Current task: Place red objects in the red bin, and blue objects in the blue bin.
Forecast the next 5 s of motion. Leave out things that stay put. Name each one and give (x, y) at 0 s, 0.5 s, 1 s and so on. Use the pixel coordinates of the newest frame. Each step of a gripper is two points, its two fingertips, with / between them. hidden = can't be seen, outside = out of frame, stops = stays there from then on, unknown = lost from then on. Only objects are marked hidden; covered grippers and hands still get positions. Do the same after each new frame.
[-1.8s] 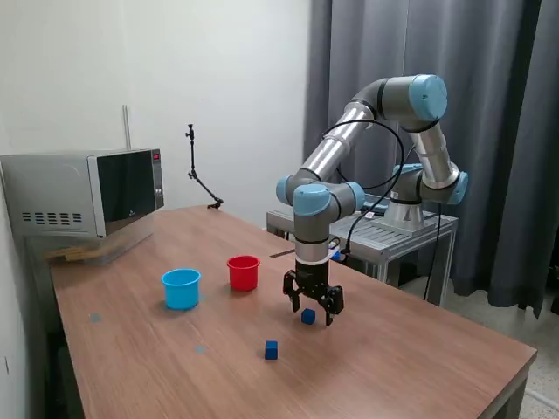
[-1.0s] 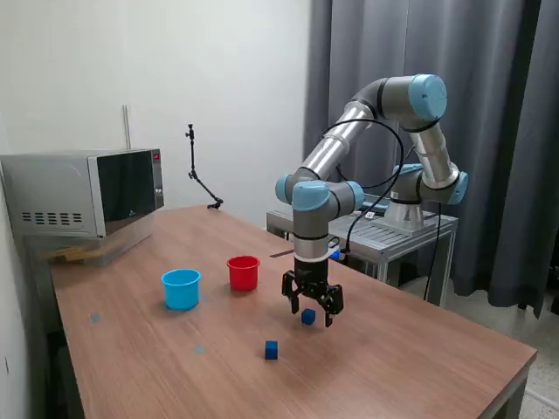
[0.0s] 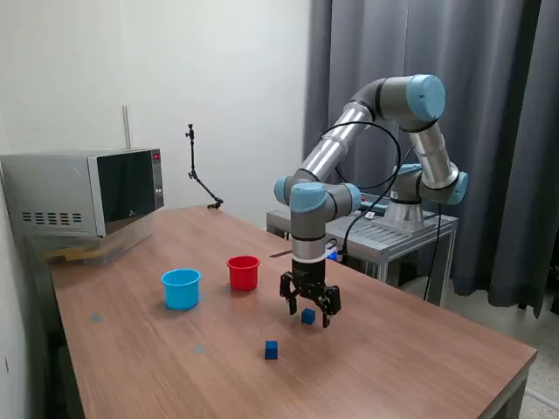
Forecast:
blue cube: (308, 316) (308, 316) (308, 316) (308, 316) (308, 316) (308, 316) (308, 316) (308, 316) (302, 305) (280, 271) (250, 244)
gripper: (295, 314)/(325, 326) (294, 314)/(324, 325) (293, 311)/(323, 323) (294, 310)/(324, 322) (295, 310)/(325, 322) (295, 310)/(325, 322) (296, 310)/(326, 321) (310, 320)/(310, 320) (303, 309)/(303, 309) (281, 275)/(281, 275) (251, 248)/(251, 248)

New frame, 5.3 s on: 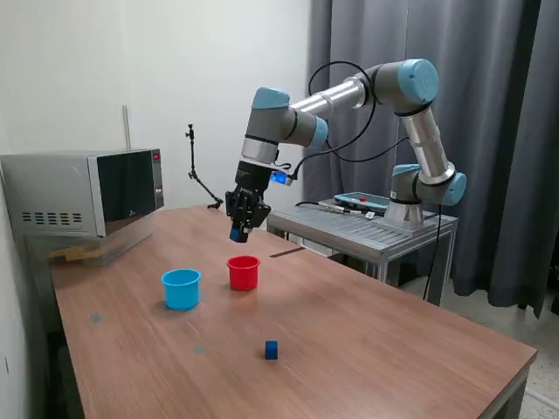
blue cube: (238, 235) (222, 233) (215, 244) (202, 242) (194, 246) (195, 256) (195, 261) (192, 262) (189, 263) stops
gripper: (238, 240)/(238, 240) (223, 238)/(223, 238) (215, 249)/(215, 249) (204, 246)/(204, 246) (194, 250)/(194, 250) (196, 262)/(196, 262) (195, 266)/(195, 266) (191, 264)/(191, 264) (189, 267)/(189, 267) stops

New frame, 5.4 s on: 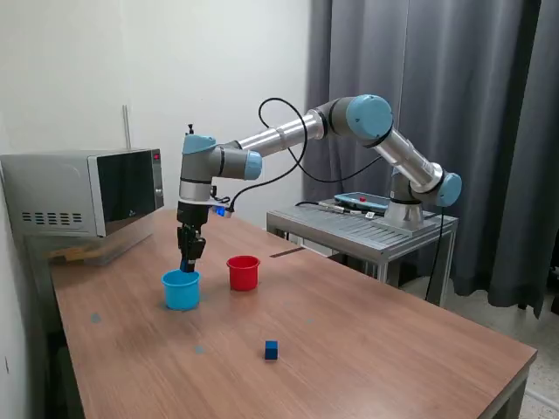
gripper: (187, 270)/(187, 270) (187, 271)/(187, 271) (187, 271)/(187, 271) (182, 261)/(193, 272) (186, 259)/(198, 271) (210, 259)/(232, 271) (246, 275)/(273, 288) (279, 288)/(298, 305) (305, 299)/(313, 321) (307, 308)/(315, 331) (304, 317)/(311, 342)

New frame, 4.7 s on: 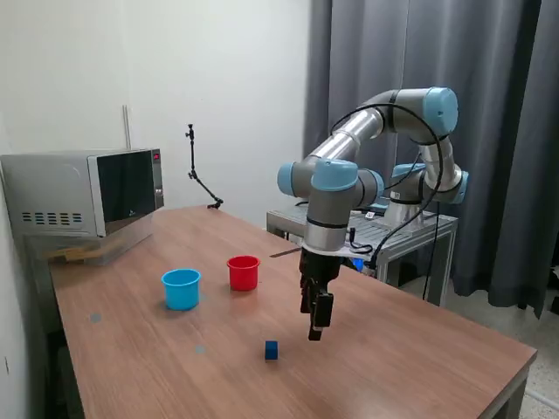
gripper: (306, 313)/(314, 338) (301, 320)/(308, 346) (294, 328)/(301, 355) (286, 329)/(292, 356) (278, 333)/(283, 359) (274, 335)/(278, 361) (271, 335)/(274, 362) (271, 338)/(274, 365) (271, 338)/(274, 365) (272, 349)/(273, 359) (272, 356)/(272, 356)

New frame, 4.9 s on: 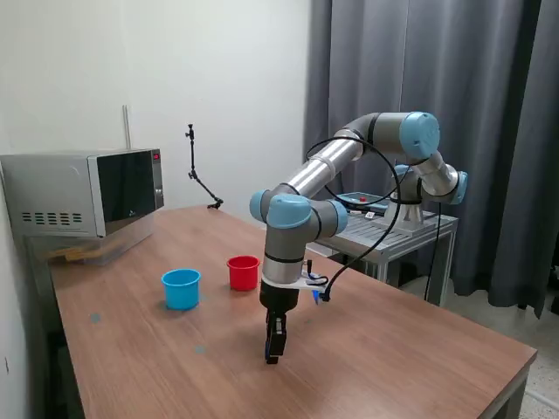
blue cube: (272, 352) hidden hidden hidden hidden (211, 266) (205, 260) (197, 254) (196, 255) (193, 258) (190, 262)
gripper: (272, 356)/(272, 356) (269, 354)/(269, 354) (266, 350)/(266, 350) (258, 334)/(258, 334) (242, 299)/(242, 299) (216, 275)/(216, 275) (203, 262)/(203, 262) (195, 256)/(195, 256) (194, 257)/(194, 257) (191, 261)/(191, 261) (188, 265)/(188, 265)

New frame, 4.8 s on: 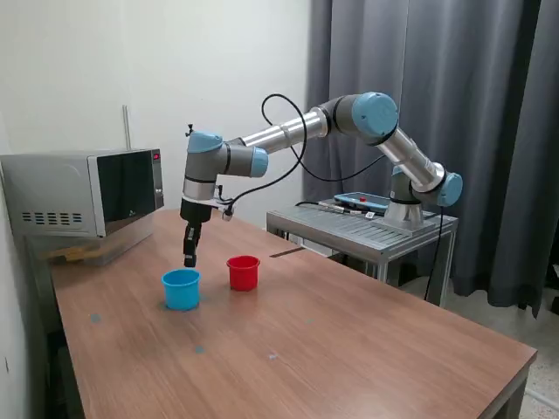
blue cube: (190, 260) (188, 264) (186, 268) (184, 271) hidden hidden hidden hidden hidden hidden hidden
gripper: (189, 263)/(189, 263) (186, 268)/(186, 268) (184, 272)/(184, 272) (182, 272)/(182, 272) (182, 272)/(182, 272) (184, 261)/(182, 277) (186, 260)/(185, 276) (197, 238)/(198, 252) (211, 197)/(216, 208) (232, 168)/(239, 176) (260, 152)/(271, 159)

